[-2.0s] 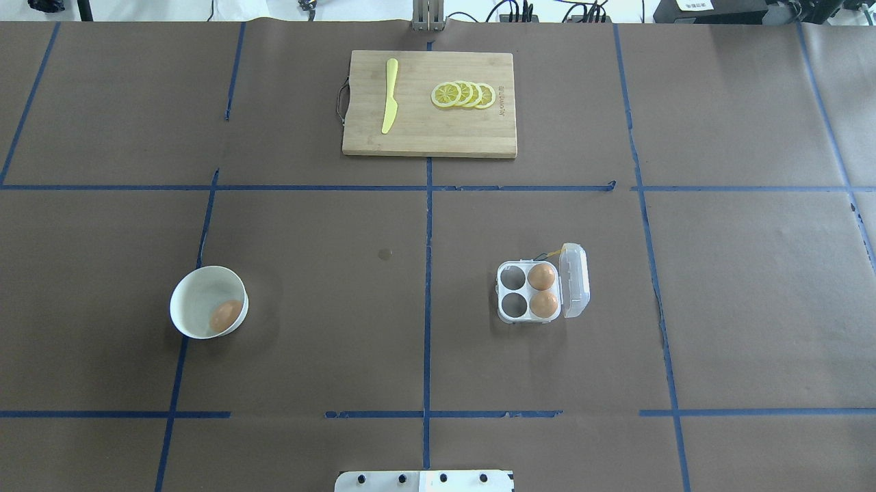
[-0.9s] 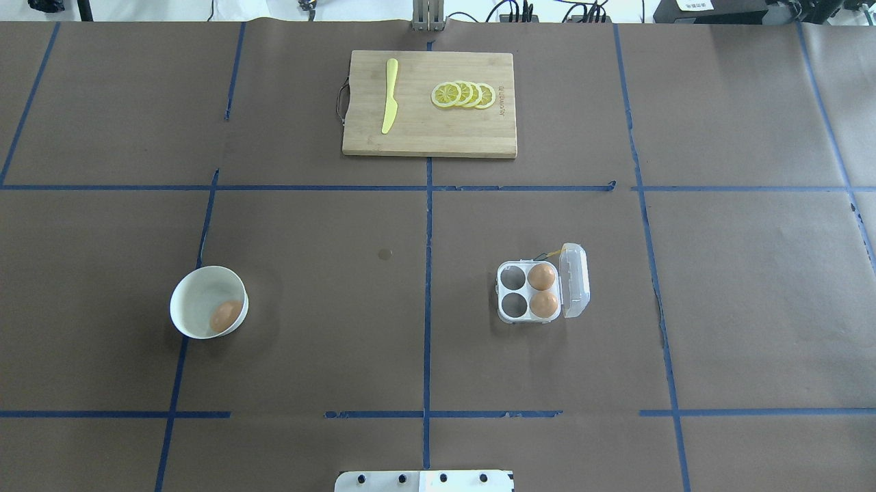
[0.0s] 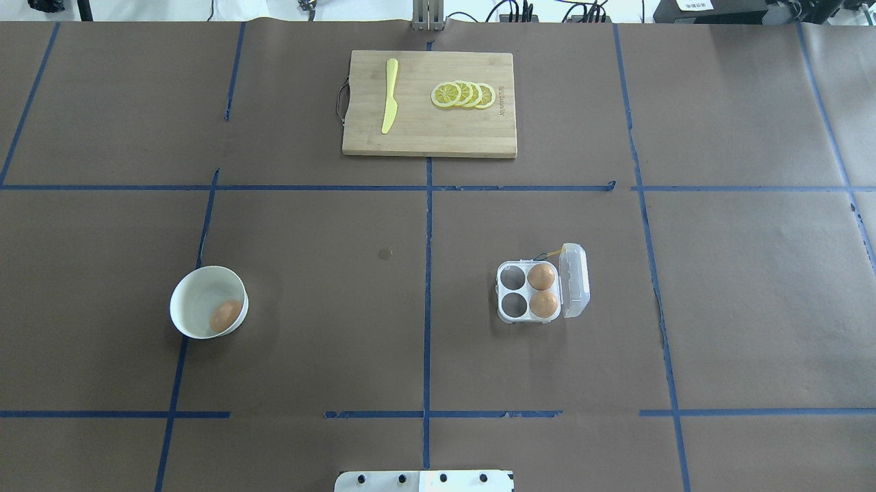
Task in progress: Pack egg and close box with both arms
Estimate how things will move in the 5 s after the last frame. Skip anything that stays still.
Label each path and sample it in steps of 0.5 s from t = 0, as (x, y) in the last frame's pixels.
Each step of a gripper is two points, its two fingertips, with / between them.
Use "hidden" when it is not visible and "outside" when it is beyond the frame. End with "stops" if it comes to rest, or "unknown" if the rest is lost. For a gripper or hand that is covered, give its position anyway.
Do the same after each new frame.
brown egg: (226, 314) (226, 314) (226, 314) (226, 314) (226, 314) (228, 313) (229, 310) (242, 287) (270, 243) (373, 222) (458, 247)
robot's left gripper: outside (59, 140)/(96, 167) (181, 243)/(213, 253) (195, 296)/(225, 306) (202, 308)/(228, 317) (218, 310)/(243, 319) (224, 308)/(245, 317) (215, 291)/(235, 301) (259, 243)/(279, 255) (369, 209)/(386, 227) (458, 239)/(473, 262)

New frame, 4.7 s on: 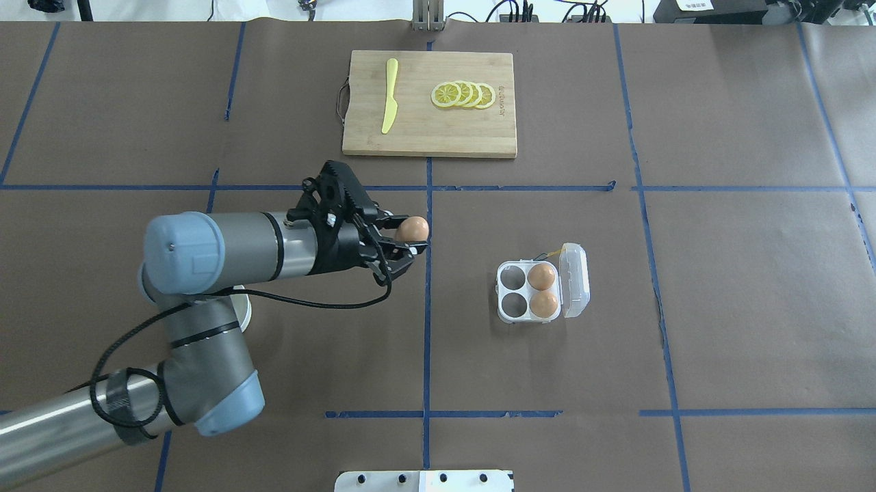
brown egg: (413, 230) (491, 259) (510, 277) (519, 292) (517, 300) stops
robot's left gripper: (406, 221)/(421, 243) (487, 251)/(503, 274) (513, 268)/(530, 290) (513, 275)/(531, 299) (504, 269)/(536, 311) (495, 247)/(530, 289) (413, 194)/(446, 233) (265, 99)/(297, 145) (11, 37)/(56, 82) outside outside

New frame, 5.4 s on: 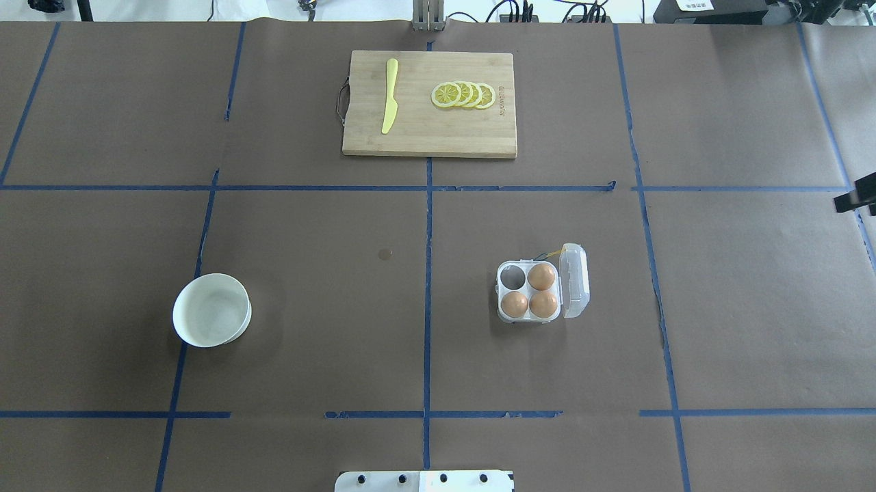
robot's right gripper: (798, 214)/(825, 217) (668, 246)/(674, 248) (544, 256)/(544, 256) (556, 242)/(556, 242) (683, 220)/(683, 220) outside outside outside outside outside outside

